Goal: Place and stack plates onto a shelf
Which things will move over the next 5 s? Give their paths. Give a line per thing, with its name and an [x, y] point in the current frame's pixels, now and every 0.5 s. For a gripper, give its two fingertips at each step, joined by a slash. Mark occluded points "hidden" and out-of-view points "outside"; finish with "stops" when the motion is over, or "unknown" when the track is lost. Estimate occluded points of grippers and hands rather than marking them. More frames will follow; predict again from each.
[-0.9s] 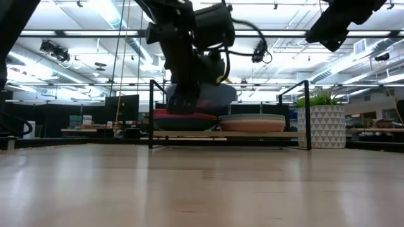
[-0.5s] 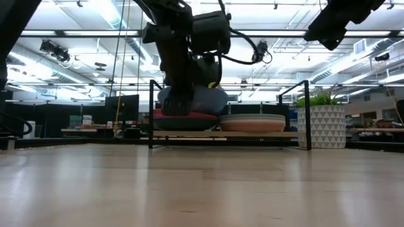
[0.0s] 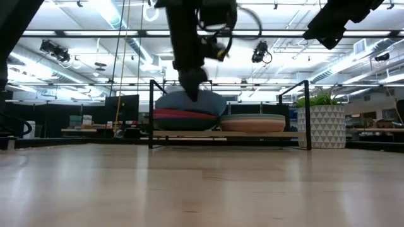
blue plate: [191, 105] [187, 109] [186, 113] [185, 115] stops
robot's left gripper: [192, 94]/[193, 102] [186, 99]/[186, 106] [195, 98]/[196, 104] [194, 107]/[194, 114] [203, 47]/[205, 47] [158, 37]/[155, 31] [132, 46]/[127, 43] [114, 39]/[108, 34] [108, 37]/[102, 32] stops
robot's right gripper: [310, 30]/[306, 37] [310, 29]/[306, 37] [310, 29]/[306, 37] [315, 27]/[310, 35] [314, 33]/[309, 39] [314, 34]/[311, 38] [317, 35]/[314, 39] [321, 51]/[319, 54] [319, 47]/[317, 51] stops

